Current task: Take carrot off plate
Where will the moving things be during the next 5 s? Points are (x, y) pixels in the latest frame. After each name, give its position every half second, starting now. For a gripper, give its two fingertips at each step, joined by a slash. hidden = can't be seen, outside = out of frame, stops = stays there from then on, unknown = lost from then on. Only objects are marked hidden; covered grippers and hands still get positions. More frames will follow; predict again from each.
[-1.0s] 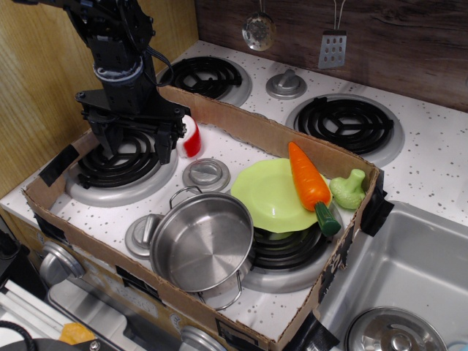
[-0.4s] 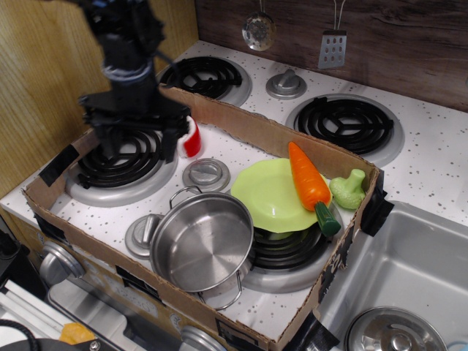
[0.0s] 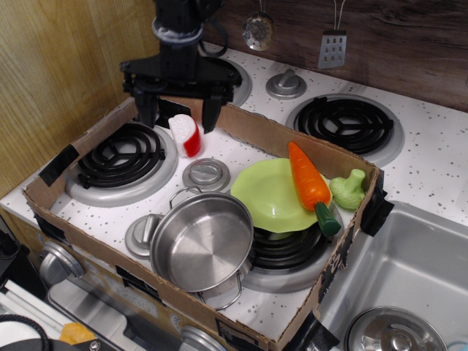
orange toy carrot with green stem: (312, 187) (312, 187) (312, 187) (312, 187) (317, 188) (322, 189) (296, 138) (220, 102) (142, 124) (107, 140) (99, 155)
black two-finger gripper: (148, 128)/(208, 132) (211, 132)/(274, 134) (265, 161)/(329, 158) (283, 187)/(343, 179) (289, 183)/(337, 177) (294, 180)/(332, 175) (265, 131)/(302, 125) (195, 94)/(231, 91) (129, 109)/(160, 113) (101, 122)/(130, 129) (96, 136)/(126, 146)

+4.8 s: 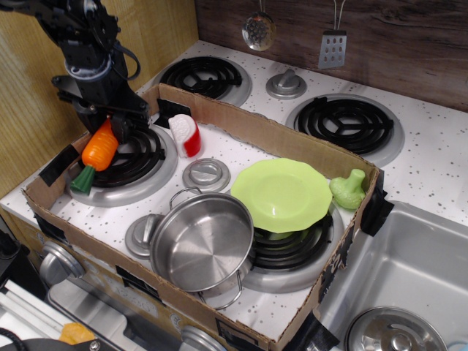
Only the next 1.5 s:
orange toy carrot with green stem: (97, 154) (102, 156) (107, 155) (109, 154)
black two-finger gripper: (95, 135)/(121, 143) (97, 138)/(132, 151) (95, 126)/(137, 141) (109, 104)/(155, 118)

